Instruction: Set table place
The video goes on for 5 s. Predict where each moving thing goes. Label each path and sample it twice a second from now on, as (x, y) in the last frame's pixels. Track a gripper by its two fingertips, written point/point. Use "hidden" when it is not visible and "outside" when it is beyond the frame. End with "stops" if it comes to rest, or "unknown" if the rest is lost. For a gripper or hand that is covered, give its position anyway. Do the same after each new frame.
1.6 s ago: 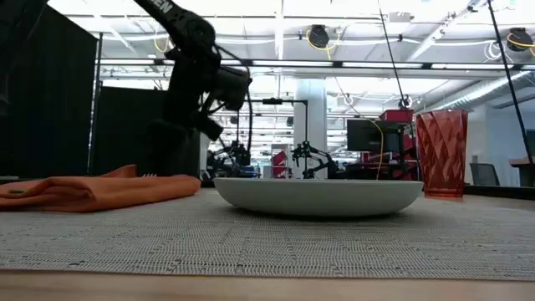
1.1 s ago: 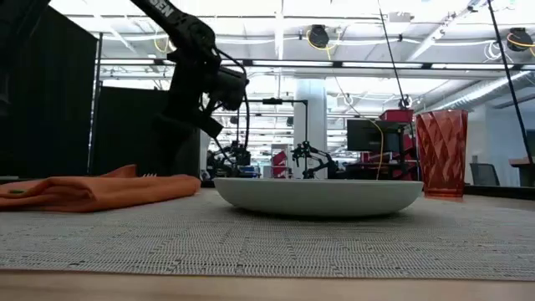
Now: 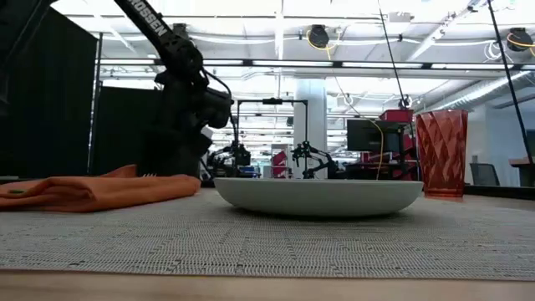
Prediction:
thin brown knife: hidden hidden hidden hidden (149, 172) (166, 182) (182, 191) (182, 191) (182, 191) (182, 191) (202, 191)
orange cloth napkin: (97, 191) (97, 191) (97, 191) (97, 191) (97, 191) (97, 191) (97, 191) (97, 191) (97, 191) (97, 191) (111, 190)
left gripper: (149, 182)/(171, 181) (147, 183)/(163, 182) (146, 183)/(155, 182) (157, 179)/(161, 179) (174, 170)/(178, 170) (179, 161)/(183, 161) (183, 153)/(187, 153) (194, 164)/(206, 163) (208, 171)/(222, 170) (215, 190)/(230, 187) (224, 193)/(235, 191)

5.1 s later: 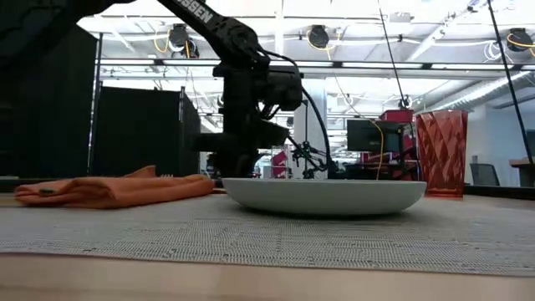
thin brown knife: (206, 191) (205, 190) (203, 190) (207, 184) (227, 172) (231, 179) (227, 187) (227, 187) (227, 187) (227, 187) hidden
left gripper: (226, 192)/(237, 191) (223, 192)/(231, 191) (222, 191)/(226, 191) (223, 183)/(226, 183) (243, 165)/(245, 165) (259, 155)/(262, 155) (248, 159)/(251, 159) (238, 165)/(246, 165) (234, 184)/(245, 184) (235, 190)/(242, 189) (250, 183)/(258, 181)

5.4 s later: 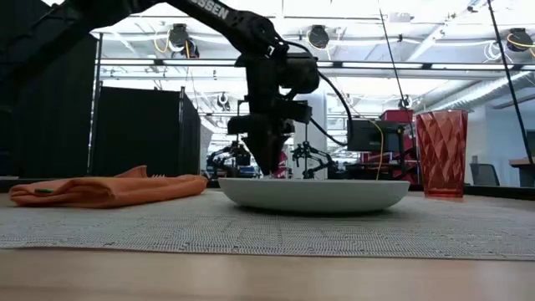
left gripper: (266, 176)/(275, 173) (251, 185)/(263, 183) (242, 189)/(257, 187) (242, 191)/(258, 190) (248, 192)/(261, 191) (243, 192)/(256, 190) (241, 191)/(255, 189) (250, 191)/(262, 189) (260, 191)/(267, 189) (266, 187)/(270, 186) (272, 173)/(276, 173)

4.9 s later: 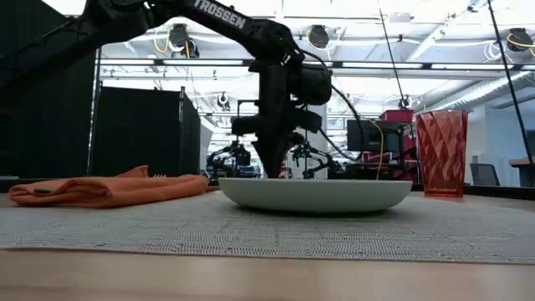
left gripper: (272, 181)/(275, 181) (275, 140)/(278, 140) (268, 119)/(272, 119) (269, 117)/(273, 117) (270, 115)/(273, 115) (227, 121)/(230, 121) (207, 146)/(210, 146) (225, 155)/(229, 155) (244, 162)/(252, 161) (252, 114)/(260, 112) (246, 42)/(250, 40)

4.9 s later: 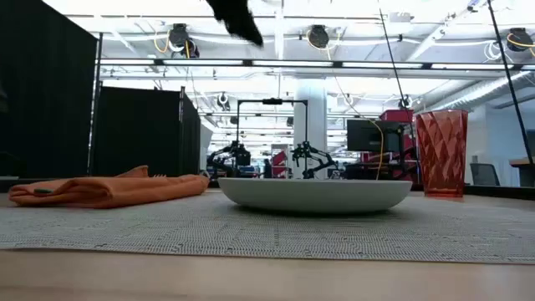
left gripper: (258, 46)/(262, 44) (195, 24)/(199, 23) outside outside outside outside outside outside outside outside outside
right gripper: outside (314, 80)/(321, 84) (283, 143)/(292, 148) (291, 156)/(300, 159) (286, 173)/(295, 176) (276, 179)/(285, 182) (269, 176)/(277, 178) (272, 178)/(277, 180) (272, 184)/(277, 186) (271, 189)/(276, 191) (273, 189)/(277, 191)

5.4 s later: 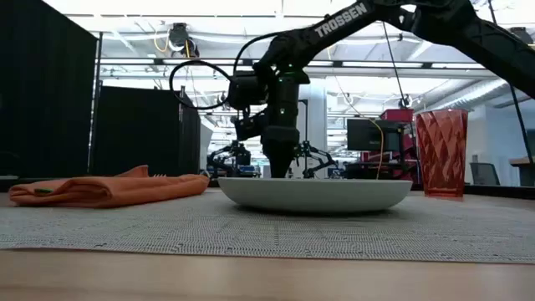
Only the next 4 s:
right gripper: (275, 187)/(278, 189) (262, 175)/(264, 176) (264, 186)/(267, 188) (265, 191)/(268, 193) (265, 191)/(268, 193) (264, 191)/(267, 192) (257, 172)/(261, 173) (256, 170)/(260, 171) (257, 182)/(262, 184)

